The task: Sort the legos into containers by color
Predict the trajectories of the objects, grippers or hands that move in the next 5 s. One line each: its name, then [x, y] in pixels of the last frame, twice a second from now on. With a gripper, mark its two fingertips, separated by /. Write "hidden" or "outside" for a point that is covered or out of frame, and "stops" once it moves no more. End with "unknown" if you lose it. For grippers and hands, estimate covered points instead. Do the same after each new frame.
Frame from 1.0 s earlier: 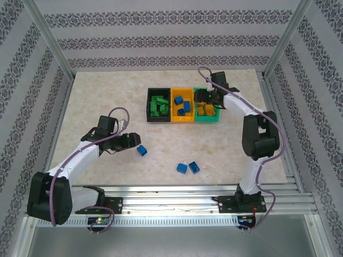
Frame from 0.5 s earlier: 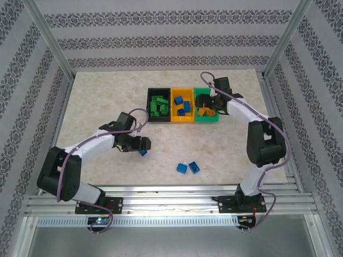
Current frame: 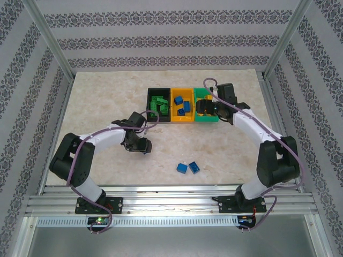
blue lego brick: [142, 150] hidden hidden [179, 106] stops
oblong blue lego brick: [194, 167] [194, 167] [194, 167] hidden hidden hidden hidden hidden [178, 97] stops
robot's left gripper: [140, 150]/[148, 151] [151, 126]/[159, 126] [174, 97]/[181, 98] [173, 100]/[184, 102] [165, 106]/[176, 108] [156, 126]/[167, 128] [154, 140]/[165, 142] [161, 148]/[171, 152] [169, 151]/[179, 157] [178, 158]/[187, 167] [177, 164]/[184, 172]
robot's right gripper: [199, 106]/[214, 107] [202, 120]/[217, 120] [192, 148]/[207, 146] [189, 166]/[203, 163] [191, 171]/[204, 169] [198, 170]/[203, 168] [186, 140]/[190, 140] [177, 99]/[186, 100] [179, 110]/[191, 110] [189, 118]/[202, 118] [194, 116]/[209, 117]

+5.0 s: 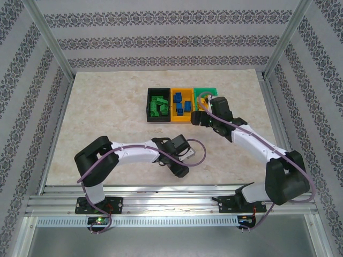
robot's left gripper: [177, 164]/[184, 172] [180, 163]/[185, 169] [180, 152]/[186, 158] [174, 119]/[181, 123] [180, 91]/[187, 94] [180, 94]/[191, 98] [165, 101]/[180, 105] [116, 122]/[134, 120] [94, 128]/[113, 124] [94, 128]/[113, 125] [100, 118]/[119, 117]
robot's right gripper: [194, 116]/[209, 117] [194, 118]/[209, 118] [195, 120]/[210, 120] [198, 124]/[213, 123] [201, 131]/[217, 131] [202, 133]/[217, 132] [203, 132]/[219, 133] [222, 116]/[240, 120] [232, 122]/[252, 125] [226, 120]/[245, 122] [221, 118]/[239, 118]

